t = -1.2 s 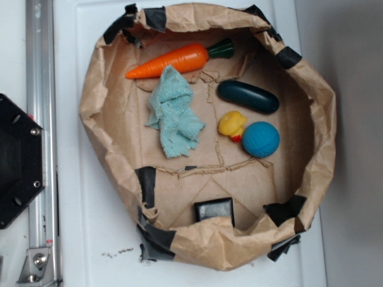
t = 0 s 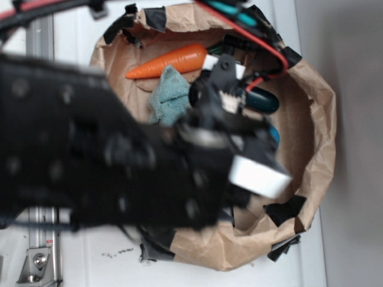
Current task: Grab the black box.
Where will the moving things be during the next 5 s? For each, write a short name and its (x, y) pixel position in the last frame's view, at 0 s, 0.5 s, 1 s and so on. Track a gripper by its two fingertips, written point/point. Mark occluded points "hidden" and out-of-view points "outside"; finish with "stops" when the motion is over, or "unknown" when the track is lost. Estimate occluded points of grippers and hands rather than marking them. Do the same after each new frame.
black box: (215, 220) hidden hidden hidden (215, 220) (215, 220) hidden hidden hidden (199, 204) (199, 204)
robot gripper: (206, 152)/(224, 71) (200, 180)/(235, 109) (194, 207)/(247, 147) (183, 213)/(248, 168) (168, 203)/(242, 176) (169, 214)/(243, 190) (177, 221)/(246, 199) (183, 227)/(248, 207) (183, 228)/(245, 208) (163, 196)/(232, 166) (172, 188)/(244, 156)

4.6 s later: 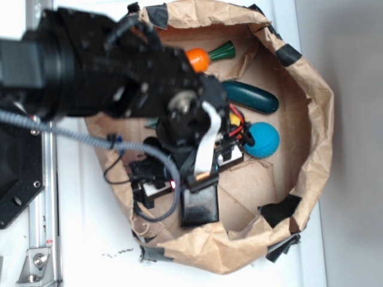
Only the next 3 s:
robot gripper: (159, 189)/(229, 158) (172, 189)/(244, 159) (172, 197)/(241, 171) (171, 205)/(238, 184) (175, 177)/(231, 158) (179, 139)/(223, 123) (181, 117)/(218, 102)

